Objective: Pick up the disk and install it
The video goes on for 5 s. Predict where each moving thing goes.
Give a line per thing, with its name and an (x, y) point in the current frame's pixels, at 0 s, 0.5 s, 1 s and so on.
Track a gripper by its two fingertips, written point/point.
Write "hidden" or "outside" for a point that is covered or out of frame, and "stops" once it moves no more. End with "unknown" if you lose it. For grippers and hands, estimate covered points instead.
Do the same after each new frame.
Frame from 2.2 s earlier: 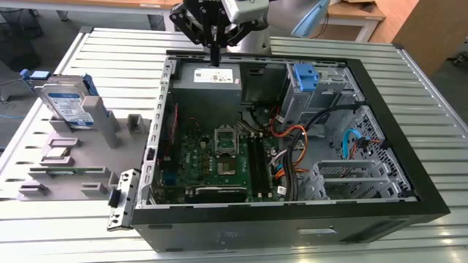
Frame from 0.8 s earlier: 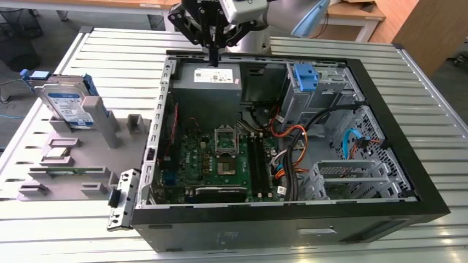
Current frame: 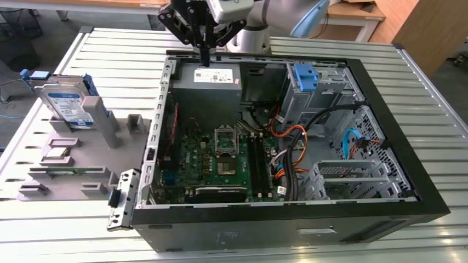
gripper: (207, 67)/(207, 67) (202, 67)/(202, 67) (199, 67)/(199, 67) (196, 67)/(196, 67) (193, 67)/(193, 67) (193, 67)/(193, 67) (193, 67)/(193, 67) (188, 67)/(188, 67) (182, 67)/(182, 67) (179, 67)/(179, 67) (176, 67)/(176, 67)

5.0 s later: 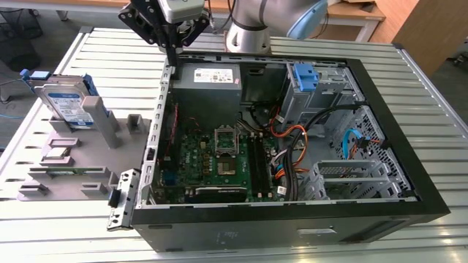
gripper: (176, 67)/(176, 67) (171, 67)/(171, 67) (166, 68)/(166, 68) (161, 68)/(161, 68) (156, 68)/(156, 68) (151, 68)/(151, 68) (146, 68)/(146, 68) (142, 68)/(142, 68) stops

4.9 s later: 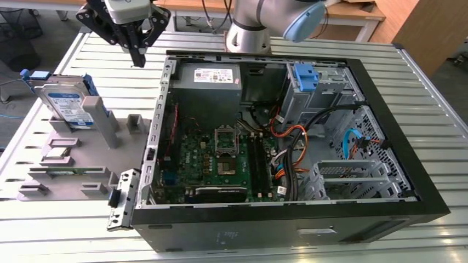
gripper: (142, 69)/(142, 69) (142, 69)/(142, 69) (141, 69)/(141, 69) (138, 69)/(138, 69) (135, 69)/(135, 69) (131, 69)/(131, 69) (127, 69)/(127, 69) (123, 69)/(123, 69) (120, 70)/(120, 70) stops

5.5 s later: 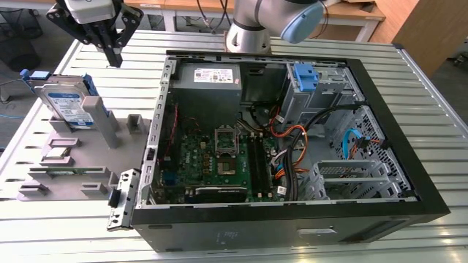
gripper: (118, 69)/(118, 69) (117, 69)/(117, 69) (114, 69)/(114, 69) (113, 69)/(113, 69) (113, 69)/(113, 69) (112, 69)/(112, 69) (109, 69)/(109, 69) (106, 70)/(106, 70) stops

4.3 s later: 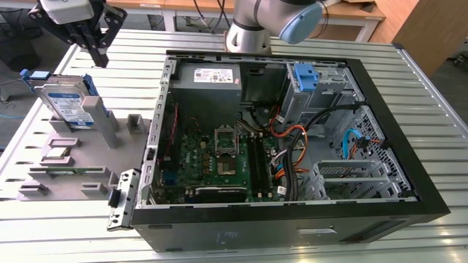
gripper: (105, 70)/(105, 70) (104, 70)/(103, 70) (102, 70)/(102, 70) (99, 70)/(99, 70) (95, 70)/(95, 70) (90, 71)/(90, 71) (85, 71)/(85, 71) (81, 72)/(81, 72) (76, 73)/(76, 73) (71, 73)/(71, 73) (69, 73)/(69, 73)

